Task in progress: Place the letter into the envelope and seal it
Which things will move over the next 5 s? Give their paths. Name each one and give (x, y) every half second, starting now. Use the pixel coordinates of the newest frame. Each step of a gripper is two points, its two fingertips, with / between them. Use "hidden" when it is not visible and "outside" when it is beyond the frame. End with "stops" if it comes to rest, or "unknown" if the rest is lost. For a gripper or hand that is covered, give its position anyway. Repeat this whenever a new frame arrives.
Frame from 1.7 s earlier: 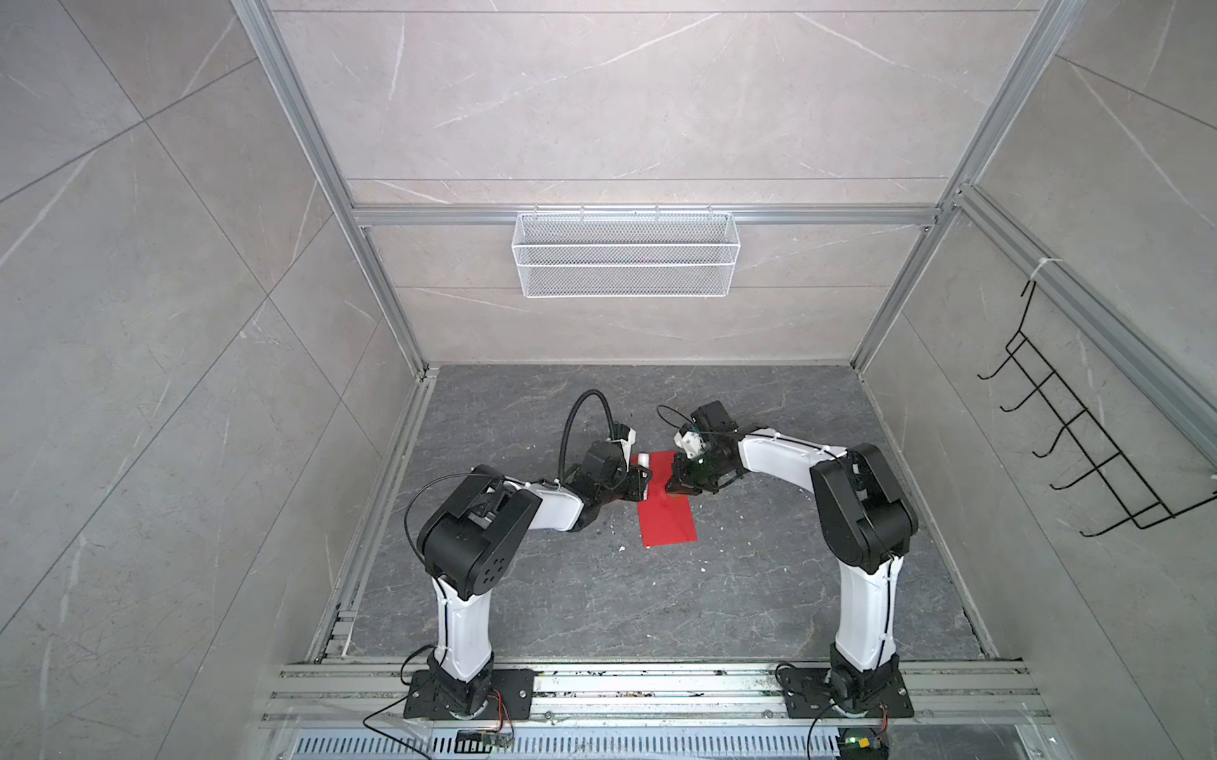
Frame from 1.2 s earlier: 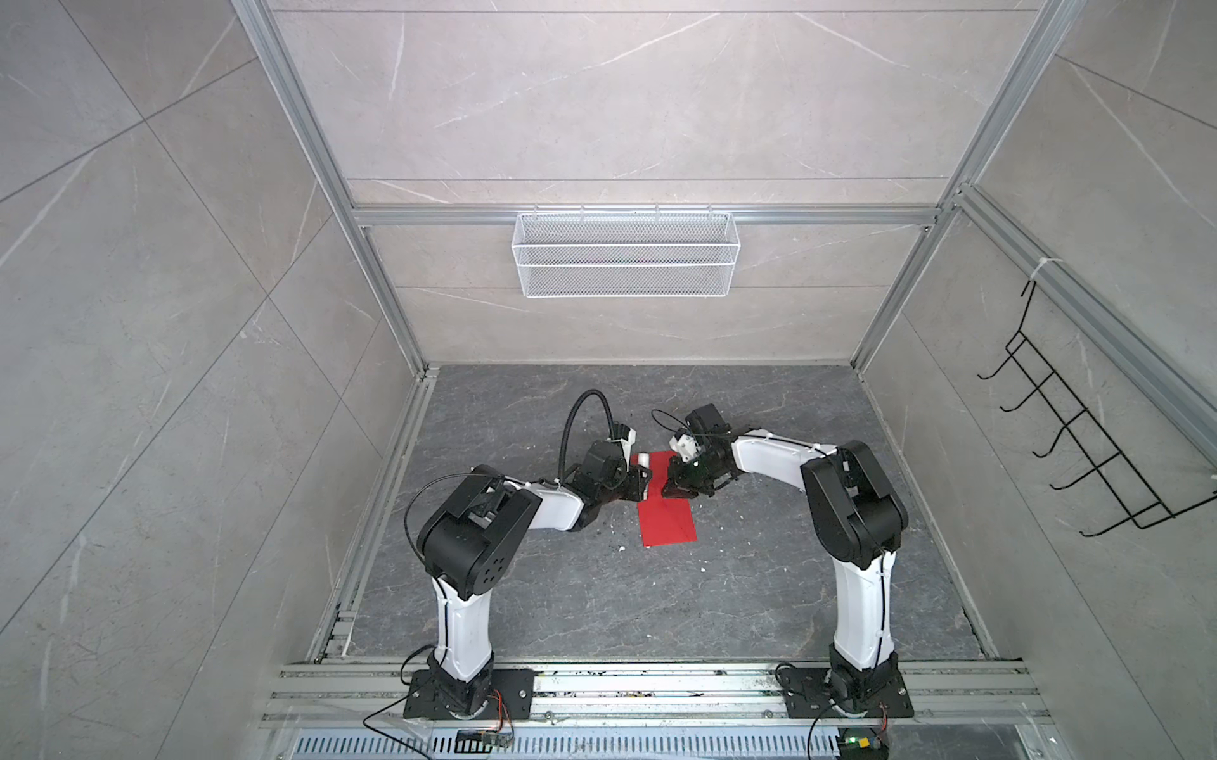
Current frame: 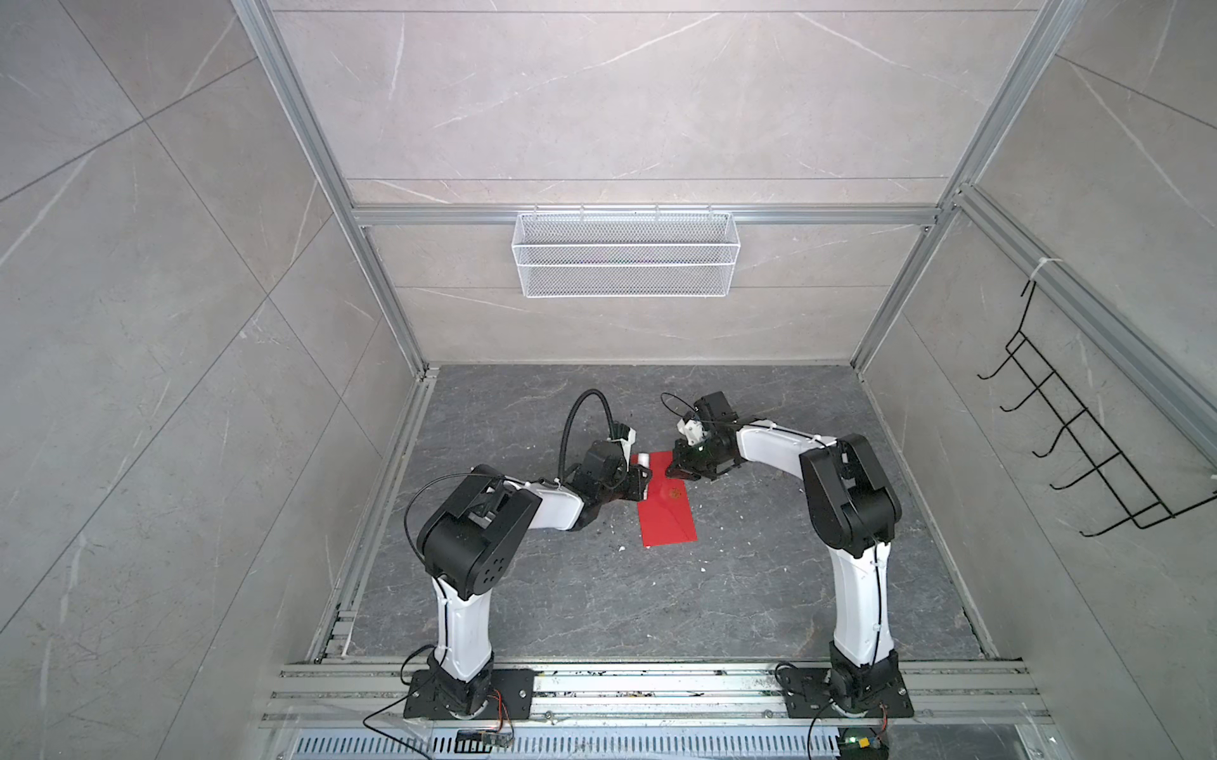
white glue stick: (643, 477) (645, 477) (646, 477) (645, 469) (647, 484) (649, 498) stops
robot's left gripper: (641, 473)/(650, 474) (641, 473)/(650, 474) (643, 474)/(653, 475) (644, 466)/(654, 467) (649, 495)/(658, 496) stops
robot's right gripper: (667, 475)/(668, 475) (664, 494)/(664, 494) (674, 512)/(675, 512) (673, 482)/(674, 482) (669, 516)/(669, 517) (667, 533)/(668, 533) (667, 531)/(668, 531) (668, 515)/(669, 515) stops

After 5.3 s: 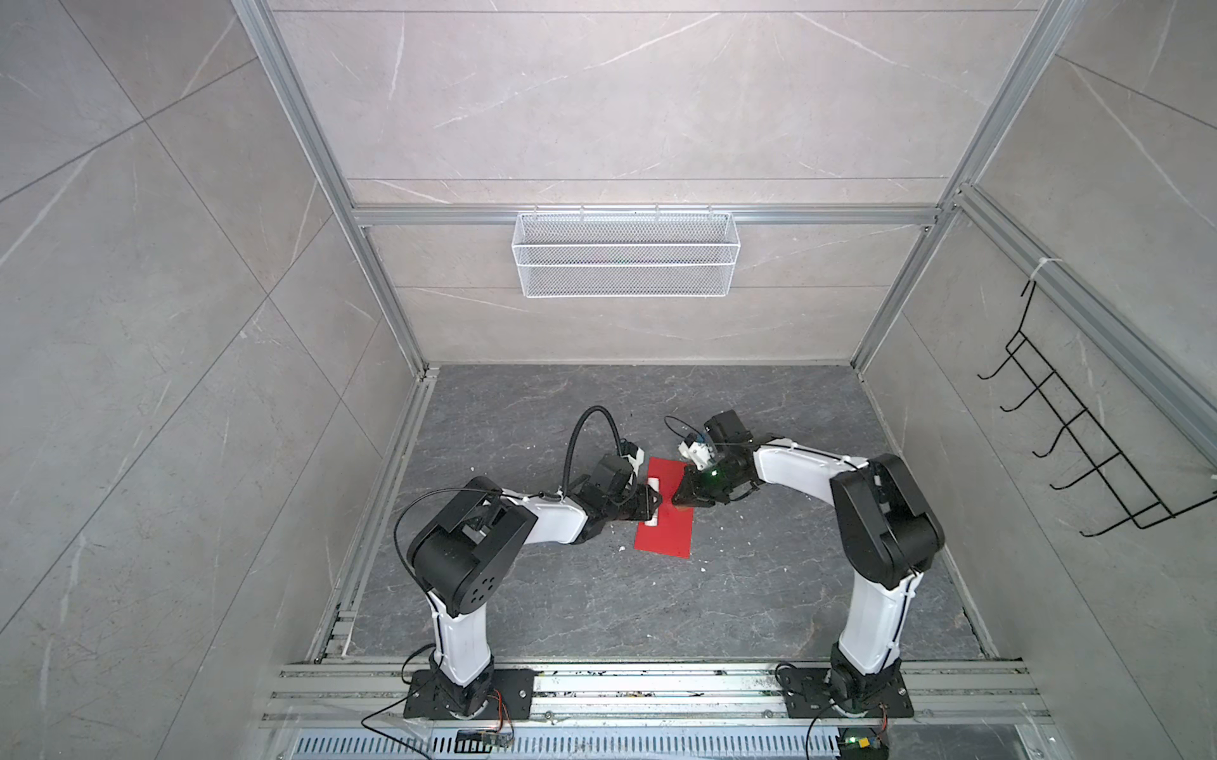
white glue stick: (652, 502) (654, 475) (651, 467) (648, 459) (646, 453) (643, 434) (643, 410) (644, 396) stops
robot's left gripper: (650, 499)/(659, 499) (651, 471)/(661, 472) (647, 454)/(657, 456) (646, 454)/(656, 456) (645, 454)/(656, 456) (643, 425)/(652, 427) (644, 408)/(653, 409) (646, 389)/(654, 389) stops
robot's right gripper: (673, 502)/(676, 503) (688, 470)/(716, 476) (679, 480)/(711, 494) (667, 472)/(696, 487) (660, 465)/(687, 481) (683, 421)/(715, 425) (689, 418)/(717, 416) (672, 426)/(686, 422) (654, 431)/(663, 428) (650, 413)/(656, 411) (647, 412)/(650, 410)

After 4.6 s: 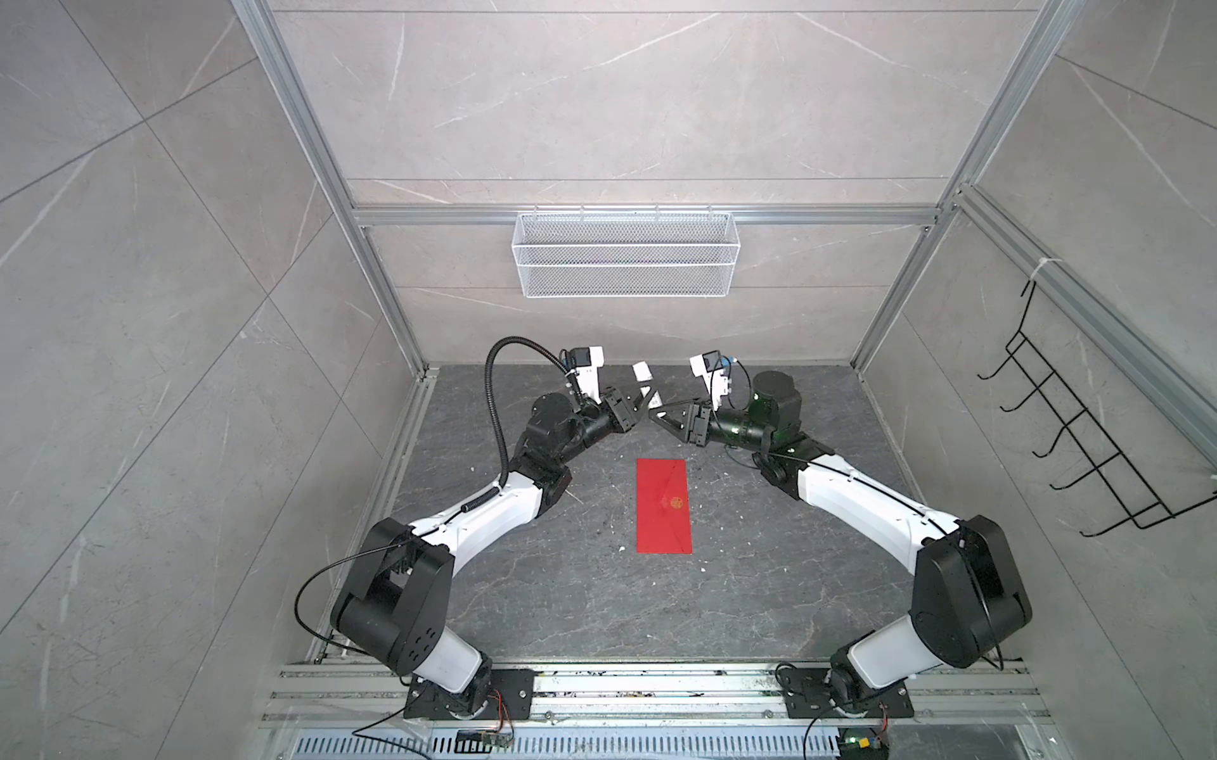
robot's right gripper: (649, 413)/(654, 411) (647, 412)/(650, 410) (643, 412)/(653, 408) (645, 408)/(656, 402) (657, 414)/(679, 402) (660, 415)/(665, 409) (659, 415)/(661, 414) (651, 413)/(659, 409) (653, 407)/(662, 401) (661, 408)/(688, 393) (665, 415)/(673, 407)

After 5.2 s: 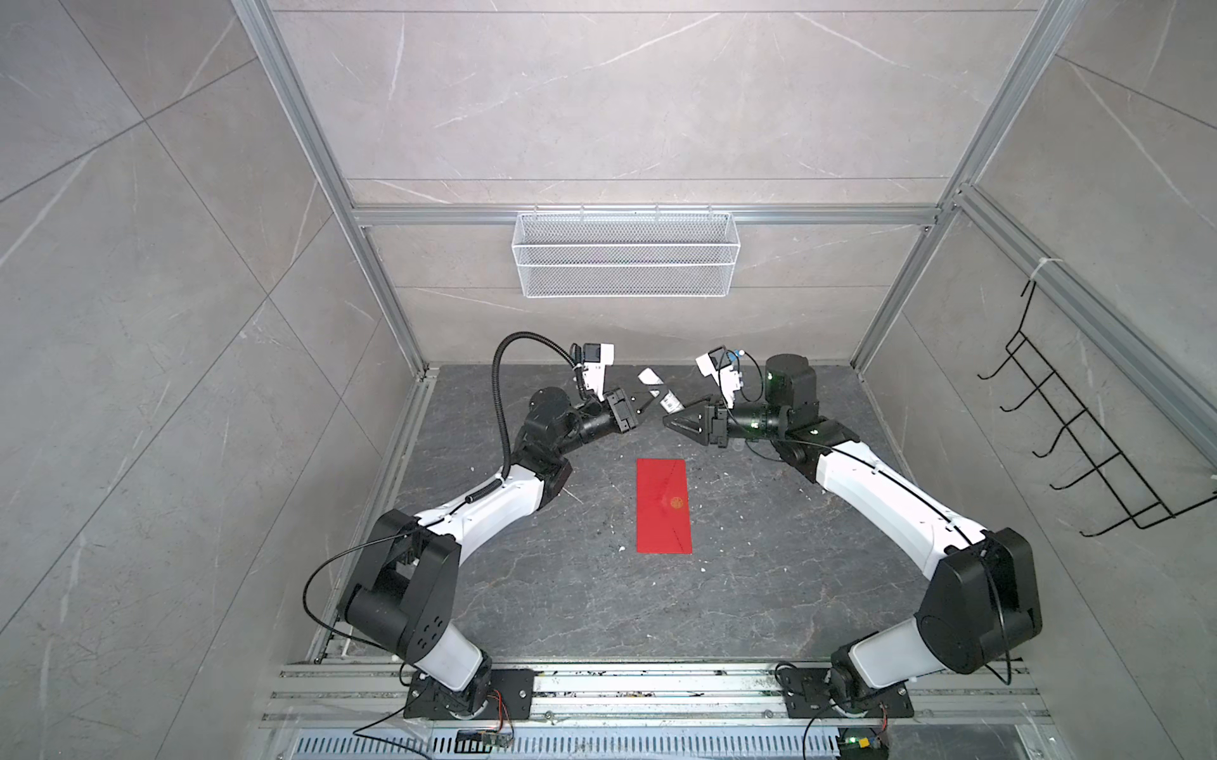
robot's right gripper: (664, 420)/(668, 415) (666, 421)/(668, 418) (661, 425)/(668, 421) (665, 412)/(675, 405) (663, 414)/(698, 392) (667, 424)/(683, 411) (669, 416)/(674, 413) stops

